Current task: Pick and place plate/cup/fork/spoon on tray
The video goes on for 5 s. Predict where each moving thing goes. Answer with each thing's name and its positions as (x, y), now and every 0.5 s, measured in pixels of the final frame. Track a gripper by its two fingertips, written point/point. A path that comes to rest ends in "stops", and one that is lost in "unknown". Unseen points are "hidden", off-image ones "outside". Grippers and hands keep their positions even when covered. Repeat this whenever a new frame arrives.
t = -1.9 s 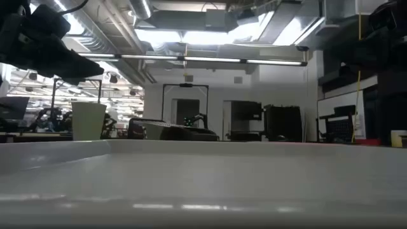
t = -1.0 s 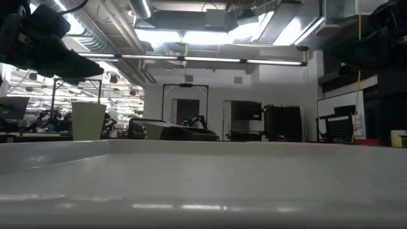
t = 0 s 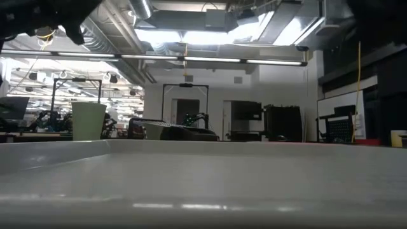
robot's left gripper: outside (102, 1)/outside (103, 2)/outside (103, 2)/outside (105, 7)/(103, 2) (105, 8)/(104, 3) (105, 8)/(104, 3) (105, 8)/(104, 4) (106, 8)/(104, 4) (107, 14)/(106, 9) (107, 14)/(106, 9)
robot's right gripper: outside (294, 23)/(294, 24) (284, 82)/(284, 82) (294, 98)/(294, 97) (332, 98)/(333, 99) (348, 125)/(345, 124) (283, 127)/(284, 126) (251, 122)/(257, 120) (258, 148)/(264, 145) (252, 151)/(259, 148) (238, 139)/(245, 137)

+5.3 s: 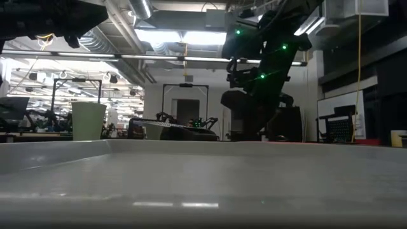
pink plate: (290, 146) (290, 146) (292, 138) (265, 86) (274, 58) (286, 69) (293, 95) (302, 108) (305, 109) (299, 168) (299, 168)
robot's left gripper: (107, 14)/(106, 9) (107, 14)/(106, 9) (107, 13)/(106, 9) (107, 25)/(108, 22) stops
robot's right gripper: (243, 144)/(249, 142) (258, 157)/(264, 154) (269, 147)/(269, 147) (240, 68)/(240, 68) outside outside/(285, 1) (332, 117)/(327, 116) (344, 117)/(337, 117) (340, 123)/(332, 123) (352, 119)/(328, 124) (263, 62)/(257, 83)

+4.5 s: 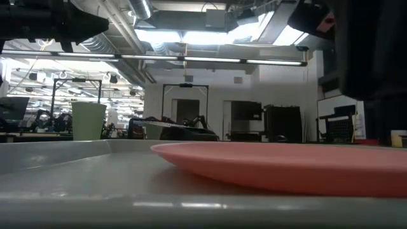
robot's left gripper: (107, 25)/(108, 22) (107, 25)/(108, 22) (107, 25)/(108, 22) (107, 26)/(108, 22) (107, 31)/(108, 28) (105, 33)/(108, 31) (104, 57)/(106, 56) (113, 76)/(116, 76) (119, 71)/(122, 70) (119, 92)/(122, 92) (109, 89)/(112, 88)
robot's right gripper: (352, 119)/(328, 124) (263, 62)/(257, 83) (252, 111)/(256, 107) (267, 88)/(271, 84) (311, 71)/(317, 71) (302, 96)/(307, 98) (309, 100)/(314, 102) (308, 112)/(311, 112) (308, 92)/(304, 94) (308, 79)/(302, 82) (313, 105)/(307, 108)

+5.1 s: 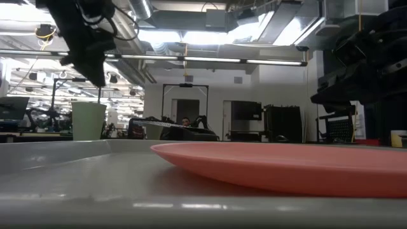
light green cup: (88, 123) (88, 123) (95, 112) (105, 95) (115, 77) (125, 83) (136, 94) (144, 103) (141, 106) (141, 108) (142, 110)
robot's left gripper: (101, 87)/(104, 86) (93, 98)/(96, 98) (95, 101)/(97, 102) (94, 111)/(96, 112) (115, 78)/(115, 78) (137, 34)/(137, 34) (138, 86)/(138, 86) (146, 77)/(145, 77) (144, 79)/(144, 77) (144, 81)/(143, 80) (144, 82)/(142, 79)
robot's right gripper: (313, 105)/(307, 108) (312, 105)/(307, 108) (314, 109)/(308, 112) (314, 111)/(309, 114) (315, 112)/(309, 115) (312, 126)/(309, 129) (313, 128)/(310, 131) (314, 129)/(311, 132) stops

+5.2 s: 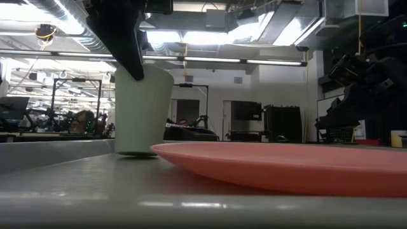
robot's left gripper: (144, 82)/(142, 78) (145, 80)/(142, 76) (147, 68)/(143, 63) (151, 23)/(146, 10) (58, 35)/(45, 19) (48, 41)/(37, 34) (18, 45)/(15, 40) outside outside outside outside
robot's right gripper: (315, 132)/(312, 134) (316, 134)/(313, 136) (316, 134)/(313, 136) (316, 133)/(313, 137) (317, 132)/(313, 136) (324, 131)/(320, 136) (315, 111)/(311, 116) (322, 109)/(316, 115) (328, 110)/(321, 116) stops

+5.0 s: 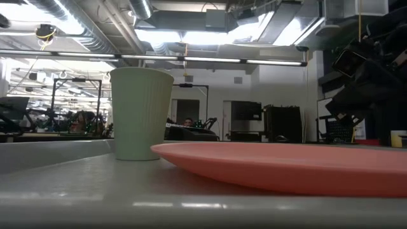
light green cup: (141, 113) (141, 113) (141, 113) (141, 113) (141, 113) (141, 113) (149, 114) (153, 115) stops
fork with wooden handle: hidden hidden hidden hidden (3, 73) (10, 110) (46, 125) (52, 133) (56, 147) (59, 162) (61, 170)
robot's left gripper: outside outside outside outside outside outside (52, 131)/(59, 129) (67, 143)/(74, 142) (76, 162)/(87, 160) (78, 162)/(94, 159) (78, 162)/(95, 159)
robot's right gripper: (328, 109)/(323, 116) (330, 109)/(324, 116) (331, 110)/(324, 117) (331, 110)/(325, 117) (330, 110)/(324, 117) (337, 109)/(330, 116) (348, 108)/(339, 116) (349, 111)/(340, 119) (359, 109)/(349, 117) stops

